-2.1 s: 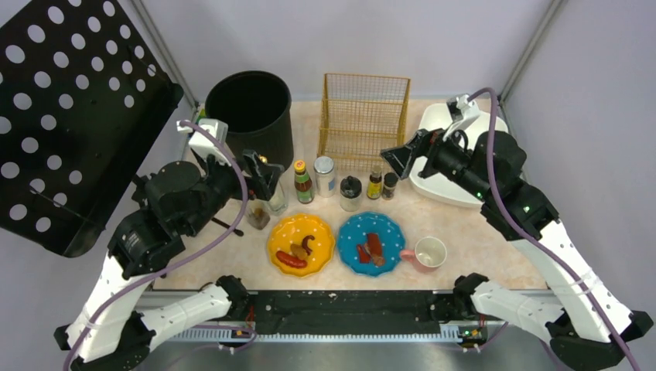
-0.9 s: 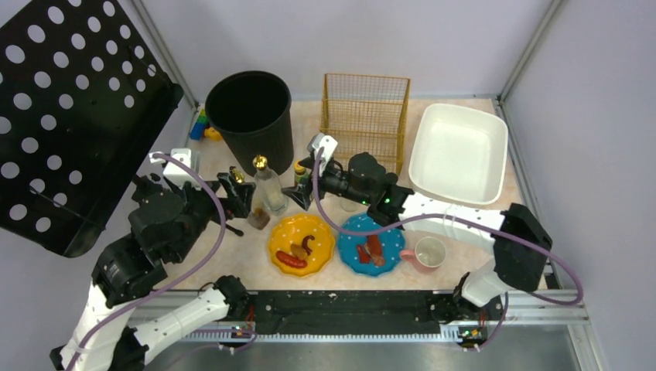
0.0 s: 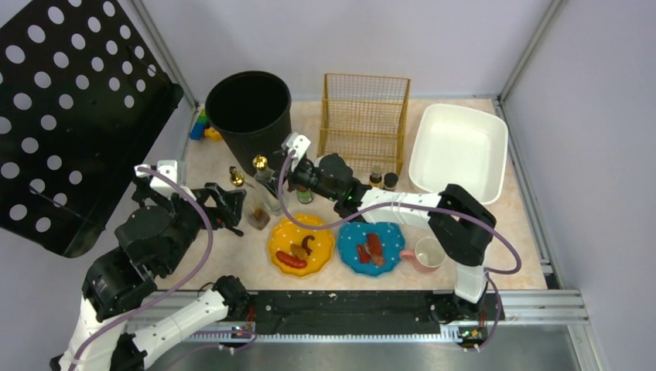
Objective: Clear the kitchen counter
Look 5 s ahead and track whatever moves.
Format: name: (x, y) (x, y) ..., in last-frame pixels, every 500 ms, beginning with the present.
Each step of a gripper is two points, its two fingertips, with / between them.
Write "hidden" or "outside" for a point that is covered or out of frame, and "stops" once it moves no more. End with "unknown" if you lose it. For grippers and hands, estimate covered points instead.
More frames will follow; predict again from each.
clear glass bottle with gold spout: (271, 190) (271, 190) (271, 190) (270, 190) (269, 187) (268, 174) (278, 133) (323, 80) (330, 72) (337, 64) (340, 66)
robot's left gripper: (210, 189)/(242, 189) (208, 190)/(240, 190) (205, 190)/(238, 191) (204, 190)/(237, 190) (201, 191)/(234, 191) (202, 191)/(235, 191) (201, 189)/(234, 190) (204, 184)/(236, 186) (211, 181)/(244, 184) (219, 181)/(252, 186) (222, 182)/(255, 187)
robot's right gripper: (256, 177)/(272, 155) (250, 175)/(263, 157) (251, 169)/(256, 161) (250, 170)/(255, 162) (250, 171)/(255, 163) (247, 155)/(252, 147) (255, 110)/(263, 102) (331, 32)/(342, 27) (336, 17)/(347, 14) (329, 23)/(339, 20) (333, 26)/(342, 23)

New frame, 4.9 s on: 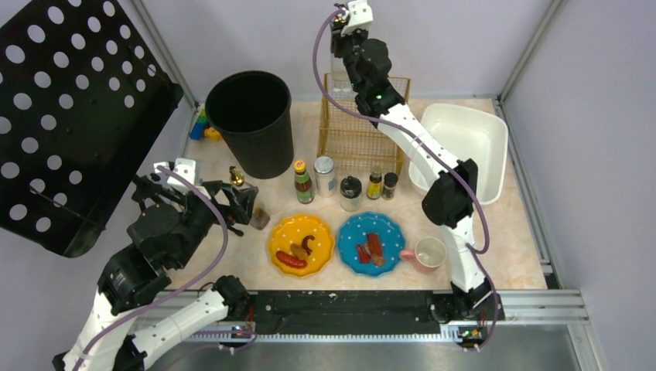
clear glass bottle with gold spout: (340, 60) (338, 82) (339, 94) (339, 98) stops
robot's left gripper: (222, 182)/(255, 187) (222, 182)/(255, 187) (221, 183)/(254, 188) (221, 183)/(254, 188) (222, 183)/(255, 189) (214, 179)/(248, 185) (224, 172)/(260, 176) (221, 202)/(255, 197) (224, 216)/(257, 208) (227, 199)/(259, 190) (229, 189)/(258, 178)
robot's right gripper: (333, 21)/(343, 19) (332, 47)/(341, 45) (335, 63)/(344, 62) (334, 71)/(343, 70) (321, 74)/(346, 71) (341, 75)/(371, 71) (365, 92)/(399, 89) (367, 116)/(399, 107) (328, 162)/(351, 145) (326, 184)/(345, 166) (333, 189)/(350, 171)

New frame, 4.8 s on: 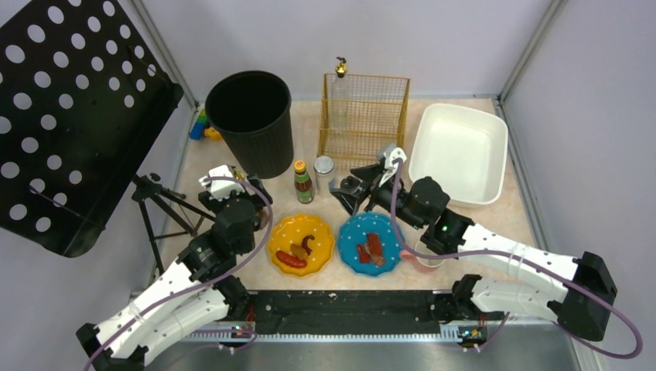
gold-spout bottle with brown liquid: (250, 203) (251, 202) (251, 201) (252, 200) (262, 172) (294, 149) (330, 126) (364, 102) (369, 75) (372, 69) (376, 62)
robot's left gripper: (227, 190)/(257, 179) (234, 187)/(256, 177) (235, 185)/(246, 179) (234, 182)/(245, 177) (237, 152)/(250, 150) (274, 114)/(287, 115) (327, 88)/(339, 93) (368, 71)/(379, 76) (365, 37)/(376, 41) (370, 26)/(381, 30) (375, 27)/(385, 31)
robot's right gripper: (332, 188)/(350, 170) (336, 191)/(353, 172) (337, 199)/(353, 181) (337, 201)/(353, 183) (348, 201)/(366, 185) (369, 197)/(390, 182) (392, 203)/(412, 190) (396, 214)/(412, 201) (397, 220)/(411, 207) (400, 228)/(412, 214) (399, 229)/(411, 215)

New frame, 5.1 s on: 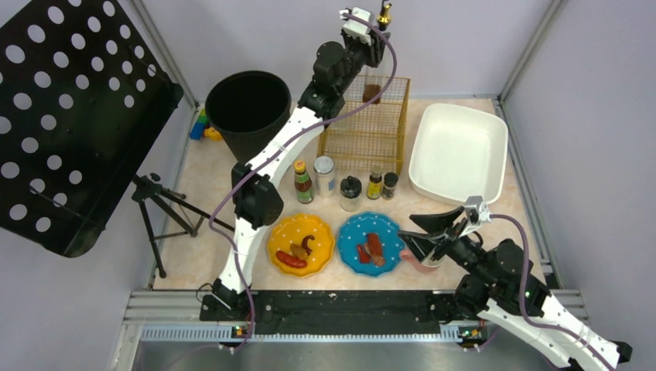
gold-spout bottle with brown liquid: (376, 61) (374, 59) (374, 67) (375, 82) (377, 98) stops
robot's left gripper: (375, 26)/(385, 30) (371, 22)/(382, 25) (372, 22)/(382, 26) (375, 59)/(384, 62) (377, 75)/(386, 78) (368, 72)/(386, 77) (357, 66)/(386, 73) (334, 90)/(365, 95) (299, 158)/(329, 161) (276, 187)/(305, 190) (275, 196)/(304, 199)
robot's right gripper: (398, 229)/(410, 215) (396, 228)/(409, 214) (394, 228)/(407, 214) (393, 230)/(405, 216) (394, 234)/(405, 219) (391, 234)/(403, 219) (394, 219)/(411, 206) (379, 204)/(404, 192) (349, 201)/(374, 188) (338, 190)/(360, 179) (343, 183)/(357, 177)

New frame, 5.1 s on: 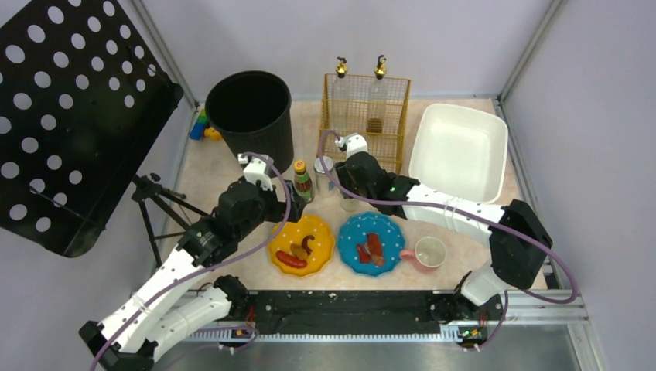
glass jar with black lid: (351, 193) (349, 193) (347, 193) (350, 184) (355, 163) (358, 122) (354, 108) (344, 112) (342, 111) (339, 122) (337, 131)
robot's right gripper: (344, 182)/(356, 176) (345, 182)/(353, 179) (346, 179)/(349, 178) (348, 172)/(351, 171) (349, 147)/(352, 146) (366, 104)/(370, 104) (360, 93)/(364, 93) (352, 92)/(355, 92) (345, 94)/(348, 94) (336, 99)/(339, 99) (334, 112)/(336, 111)

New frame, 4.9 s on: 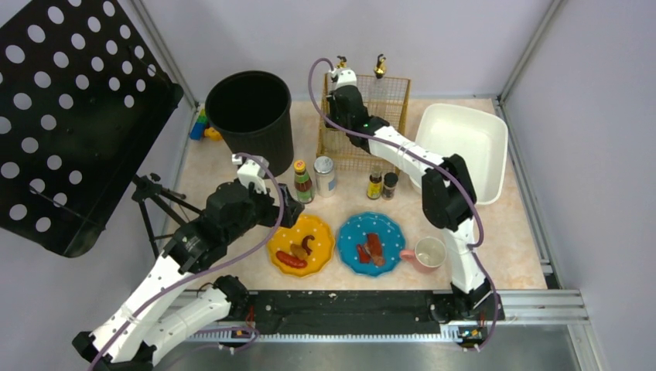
shaker jar with silver lid: (325, 176) (325, 176) (325, 176) (325, 176) (325, 176) (325, 176) (325, 176) (327, 171) (334, 155) (357, 117) (363, 108)
robot's left gripper: (274, 200)/(302, 205) (263, 203)/(292, 208) (257, 203)/(287, 208) (251, 205)/(281, 209) stops
robot's right gripper: (334, 111)/(337, 110) (325, 116)/(340, 114) (318, 109)/(339, 104) (319, 140)/(343, 131) (319, 159)/(342, 151) (312, 172)/(334, 163) (314, 170)/(331, 163) (314, 175)/(330, 167) (324, 150)/(343, 143) (358, 105)/(379, 101) (356, 96)/(375, 94)

